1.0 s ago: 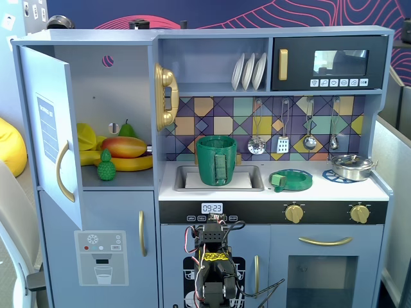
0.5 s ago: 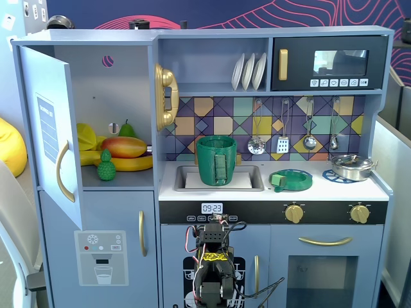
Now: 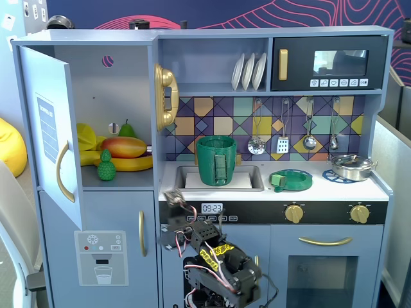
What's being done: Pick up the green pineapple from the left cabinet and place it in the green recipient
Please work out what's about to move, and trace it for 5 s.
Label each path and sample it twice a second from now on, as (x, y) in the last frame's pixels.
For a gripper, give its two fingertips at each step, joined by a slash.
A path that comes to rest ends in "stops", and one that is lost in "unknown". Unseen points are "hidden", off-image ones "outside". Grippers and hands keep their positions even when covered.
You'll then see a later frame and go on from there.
green toy pineapple: (106, 166) (106, 166) (106, 166) (106, 166) (106, 166) (106, 166) (106, 166) (117, 165) (167, 162) hidden hidden
gripper: (166, 235)/(166, 235) (138, 188)/(120, 194) (131, 165)/(108, 173) (121, 158)/(98, 166) (117, 158)/(95, 165) (115, 157)/(93, 164) (111, 158)/(95, 163) (118, 159)/(112, 162) (169, 160)/(163, 164) (214, 122)/(207, 123) (224, 121)/(217, 121)

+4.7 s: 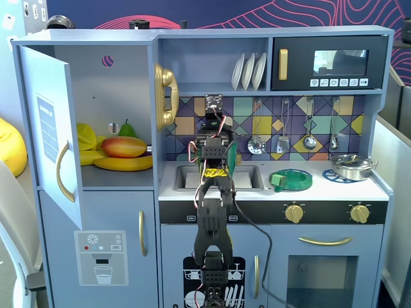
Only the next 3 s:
gripper: (221, 116)/(214, 117) (225, 124)/(219, 124) (225, 124)/(201, 122) (220, 168)/(194, 167) (222, 251)/(198, 248) (220, 281)/(208, 279) (221, 281)/(209, 280)

